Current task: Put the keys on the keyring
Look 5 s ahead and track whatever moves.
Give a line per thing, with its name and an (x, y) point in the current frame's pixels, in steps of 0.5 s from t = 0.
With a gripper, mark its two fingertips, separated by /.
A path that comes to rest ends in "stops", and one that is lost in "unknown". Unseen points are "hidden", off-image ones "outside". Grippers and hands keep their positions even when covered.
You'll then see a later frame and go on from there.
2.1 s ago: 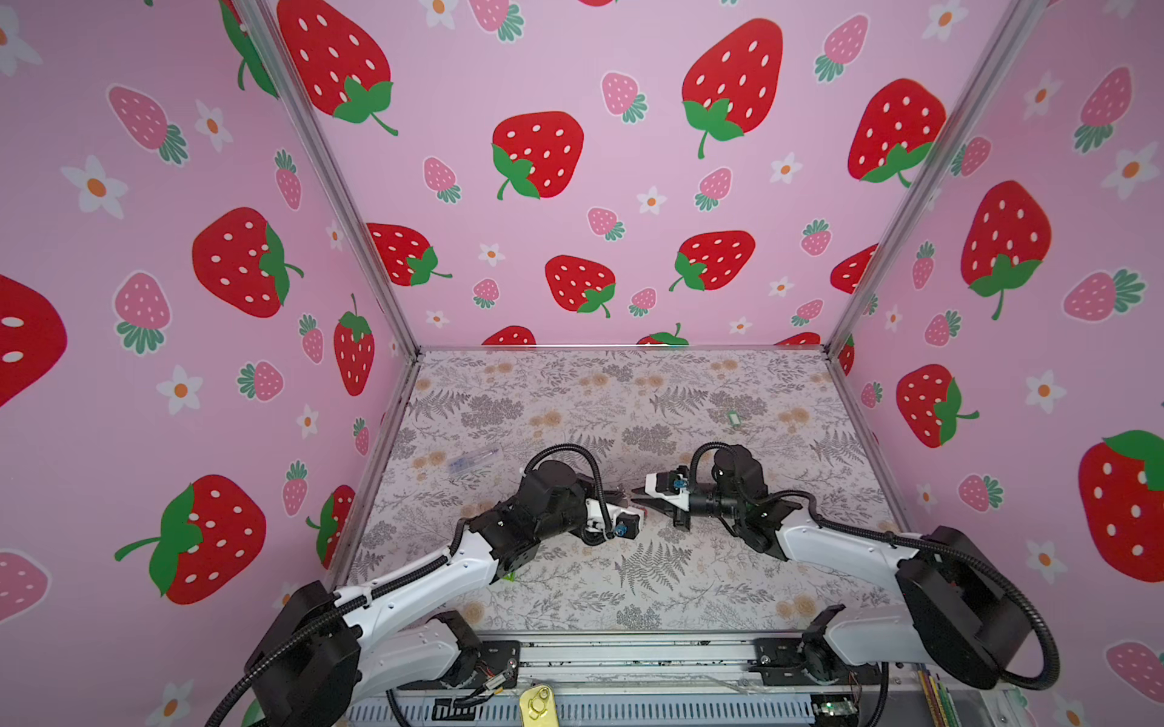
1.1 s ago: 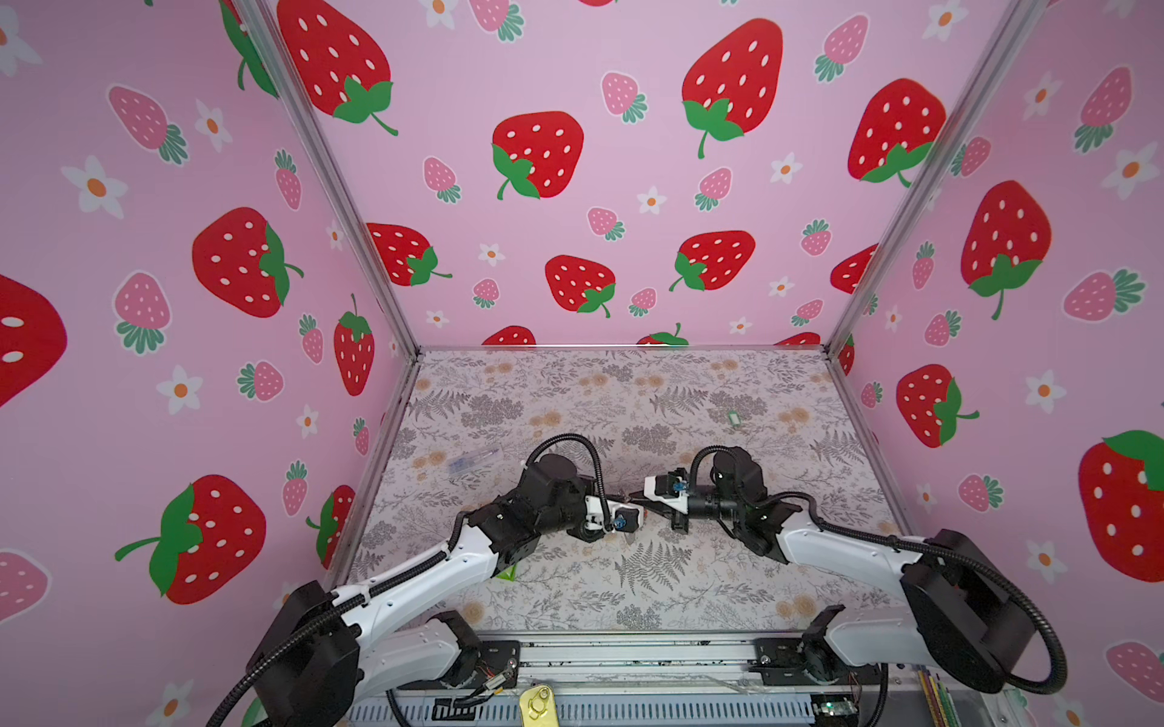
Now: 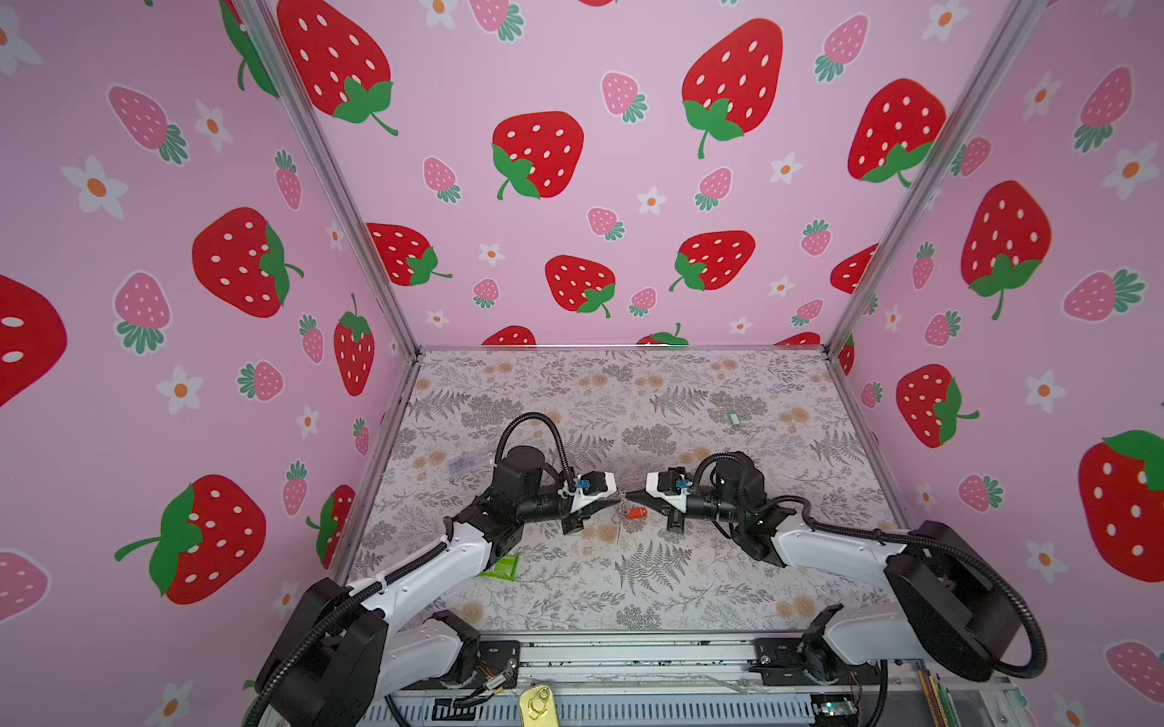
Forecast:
large silver keyring: (620, 520) (620, 520) (622, 520) (623, 520) (622, 520) (622, 519) (623, 518) (625, 516) (648, 494) (672, 473) (718, 433)
key with red tag: (633, 513) (633, 513) (636, 513) (638, 513) (637, 513) (636, 513) (634, 514) (634, 512) (650, 502) (666, 491) (721, 462)
robot's left gripper: (616, 490)/(618, 500) (619, 497)/(619, 497) (619, 497)/(619, 497) (618, 495)/(618, 495) (620, 496)/(620, 496) (620, 494)/(620, 496) (597, 482)/(600, 496) (599, 488)/(602, 500) (598, 489)/(601, 501) (613, 437)/(618, 445) (640, 400)/(650, 408)
robot's right gripper: (627, 497)/(627, 497) (626, 496)/(626, 496) (632, 499)/(633, 489) (627, 503)/(628, 494) (625, 500)/(625, 495) (625, 496)/(625, 496) (626, 496)/(626, 496) (623, 504)/(623, 504) (623, 502)/(623, 502) (669, 456)/(669, 456) (731, 410)/(731, 410)

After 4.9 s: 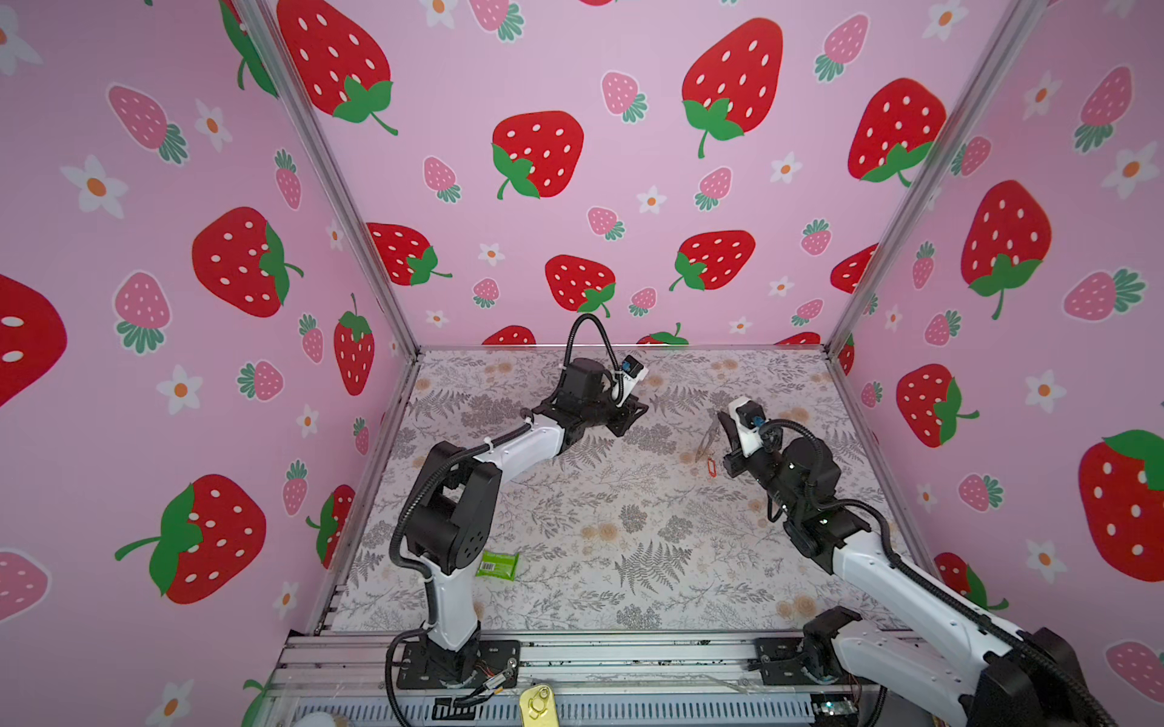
large silver keyring: (707, 436) (758, 422) (773, 420) (770, 422) (777, 423) (783, 435) (784, 445) (773, 421) (765, 384) (742, 404) (726, 433)
key with red tag: (711, 463) (762, 457) (778, 445) (770, 439) (787, 449) (771, 461) (780, 485) (763, 455) (767, 420) hidden (717, 447)
robot's left gripper: (638, 400)/(647, 408) (670, 384)/(680, 391) (699, 411)/(709, 419) (695, 406)/(705, 415) (725, 409)/(738, 418) (732, 411)/(746, 417) (726, 412)/(739, 414) (710, 413)/(721, 414) (685, 383)/(697, 387) (662, 386)/(673, 391) (662, 389)/(673, 394)
robot's right gripper: (720, 415)/(720, 415) (781, 401)/(781, 401) (794, 401)/(794, 401) (790, 398)/(790, 398) (806, 406)/(806, 406) (816, 417)/(816, 417) (811, 426)/(811, 426) (799, 410)/(799, 410) (792, 362)/(792, 362) (750, 375)/(750, 375) (737, 418)/(737, 418)

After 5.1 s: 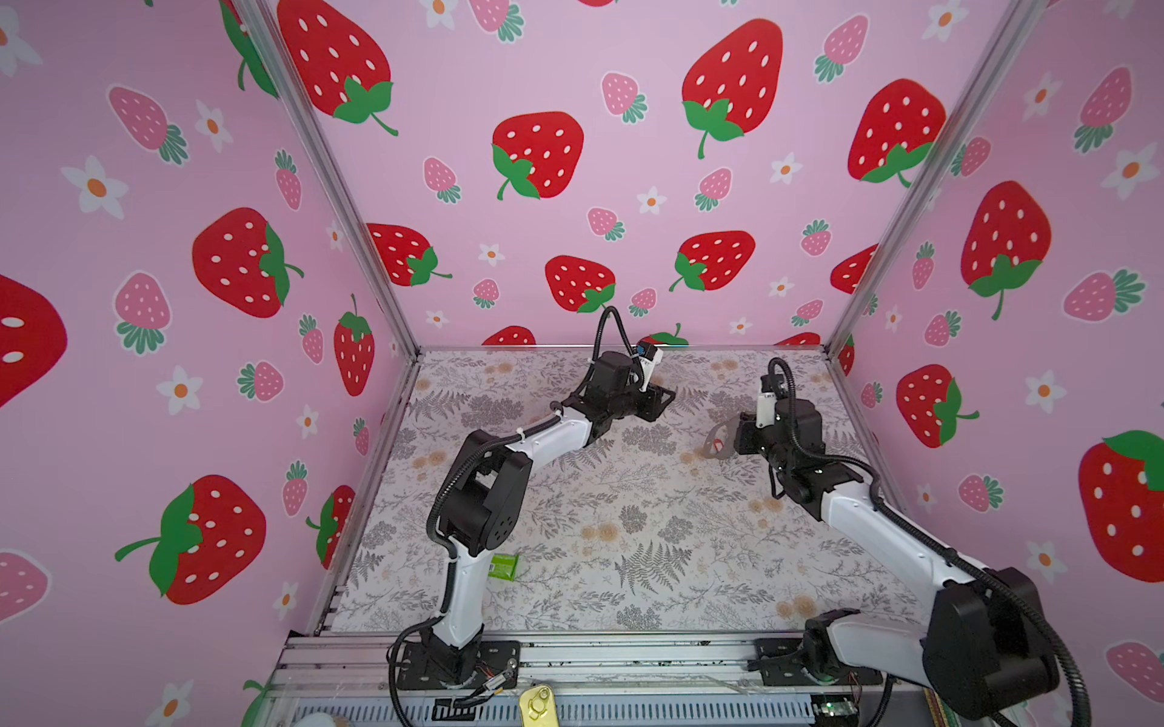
large silver keyring: (724, 438) (766, 389) (787, 379) (780, 393) (774, 399) (775, 403) (776, 407) (770, 412) stops
key with red tag: (717, 447) (753, 421) (765, 406) (762, 416) hidden (781, 443) (782, 440) (768, 445) (767, 446) (770, 444) (778, 433)
robot's left gripper: (664, 390)/(675, 394) (702, 402)/(715, 410) (724, 423)/(738, 430) (730, 440)/(742, 447) (728, 444)/(733, 447) (705, 446)/(719, 453) (732, 432)/(749, 438) (735, 432)/(753, 438) (725, 431)/(743, 436) (692, 418)/(707, 424) (683, 418)/(698, 426)
robot's right gripper: (744, 414)/(744, 414) (799, 341)/(799, 341) (814, 357)/(814, 357) (804, 369)/(804, 369) (792, 373)/(792, 373) (797, 374)/(797, 374) (797, 377)/(797, 377) (796, 387)/(796, 387) (796, 389)/(796, 389) (796, 383)/(796, 383) (772, 394)/(772, 394)

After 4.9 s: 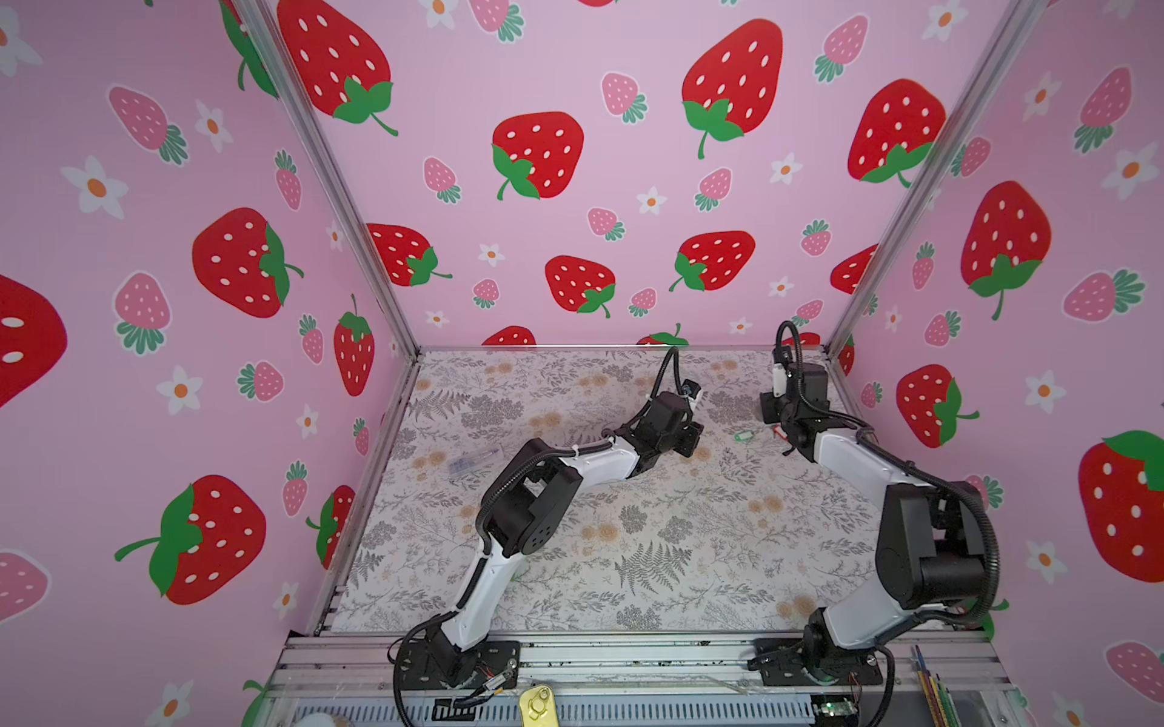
large silver keyring: (768, 407) (748, 431) (734, 444) (720, 458) (781, 400) (796, 404) (788, 422) (793, 428) (786, 427) (778, 434) (763, 423)
key with red tag: (778, 433) hidden hidden (729, 473) hidden hidden hidden hidden (777, 463) (766, 456) (771, 453)
key with pale green tag: (742, 436) (742, 436) (731, 457) (720, 478) (720, 496) (720, 500) (720, 500) hidden hidden hidden hidden
robot's left gripper: (688, 418)/(703, 426) (677, 415)/(691, 423) (673, 417)/(687, 426) (675, 435)/(689, 445) (687, 454)/(700, 468) (717, 473)/(731, 487) (714, 482)/(729, 492) (723, 480)/(735, 487) (725, 484)/(734, 489) (729, 486)/(731, 487) (718, 480)/(718, 480)
robot's right gripper: (780, 389)/(780, 389) (752, 414)/(752, 414) (738, 445)/(738, 445) (734, 444)/(734, 444) (790, 374)/(790, 374) (814, 387)/(814, 387) (813, 398)/(813, 398) (811, 406)/(811, 406) (808, 406)/(808, 406) (808, 407)/(808, 407) (794, 405)/(794, 405)

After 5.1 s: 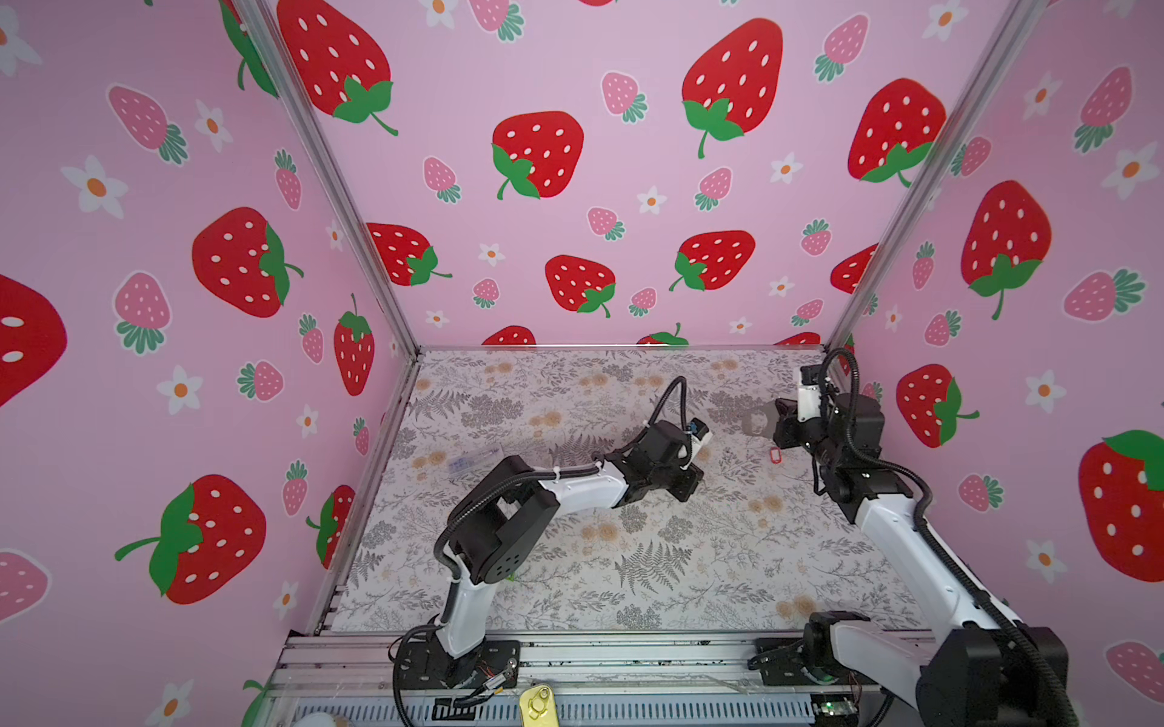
large silver keyring: (760, 420) (691, 451) (681, 455) (669, 459) (667, 465) (671, 466) (674, 467) (671, 465) (672, 461) stops
key with red tag: (773, 453) (666, 480) (670, 469) (663, 478) stops
robot's left gripper: (703, 473)/(703, 473) (664, 437)/(664, 437) (663, 437)/(663, 437) (661, 432)/(661, 432) (661, 437)/(661, 437) (664, 441)/(664, 441) (663, 439)/(663, 439) (664, 437)/(664, 437) (668, 441)/(668, 441) (670, 433)/(670, 433) (670, 430)/(670, 430)
robot's right gripper: (778, 401)/(778, 401) (707, 424)/(707, 424) (687, 438)/(687, 438) (680, 437)/(680, 437) (679, 445)/(679, 445) (679, 448)/(679, 448) (684, 446)/(684, 446) (684, 443)/(684, 443) (684, 442)/(684, 442) (689, 439)/(689, 439) (690, 433)/(690, 433)

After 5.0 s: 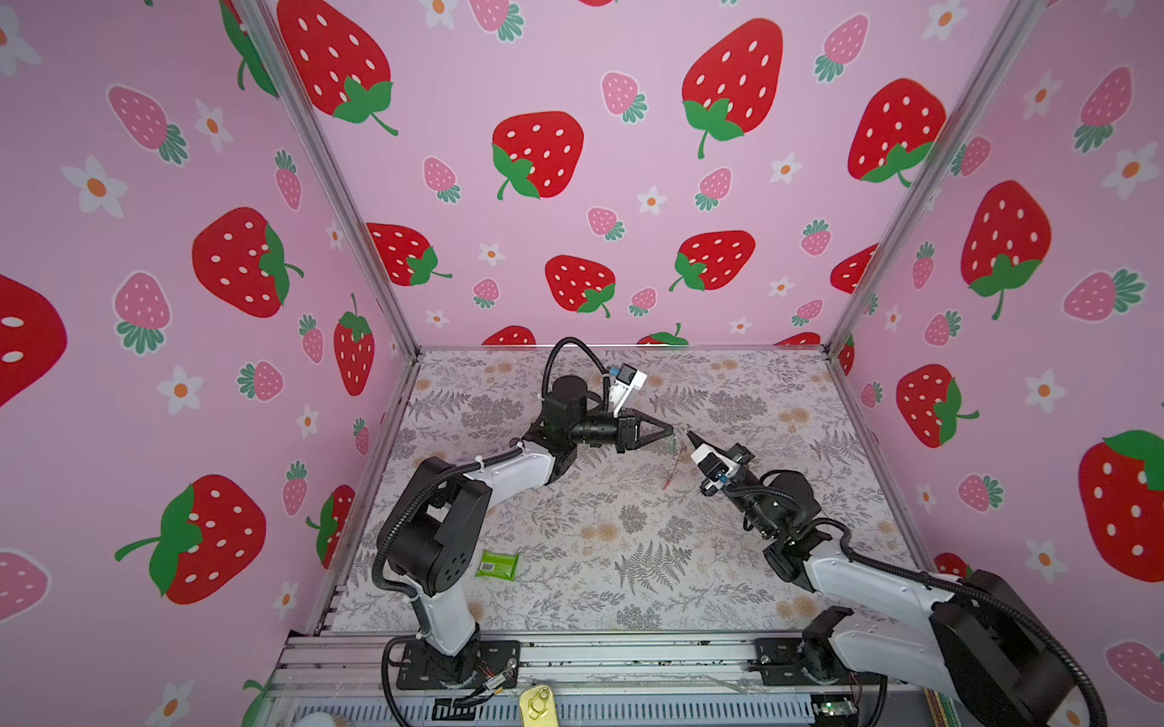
large silver keyring: (678, 456) (676, 456) (673, 456) (670, 456) (667, 456) (658, 450) (646, 450) (642, 454) stops
key with red tag: (667, 482) (672, 483) (672, 484) (667, 487) (661, 490) (646, 479) (644, 472) (645, 480) stops
key with pale green tag: (675, 442) (675, 441) (674, 441) (671, 443) (668, 445) (660, 442) (648, 443) (643, 447) (642, 450) stops
robot's left gripper: (670, 430)/(670, 430) (671, 428)/(671, 428) (672, 426)/(672, 426) (672, 426)/(672, 426) (653, 422)/(659, 429) (637, 419)/(639, 434) (639, 415)/(639, 431) (640, 416)/(640, 429) (642, 427)/(642, 427) stops
robot's right gripper: (690, 433)/(690, 433) (688, 433)/(688, 433) (686, 433)/(686, 433) (687, 434)/(687, 434) (683, 435)/(683, 435) (671, 424)/(671, 424) (655, 423)/(655, 423) (650, 429)/(650, 429) (649, 430)/(649, 430) (651, 432)/(652, 427) (654, 431)/(657, 421)

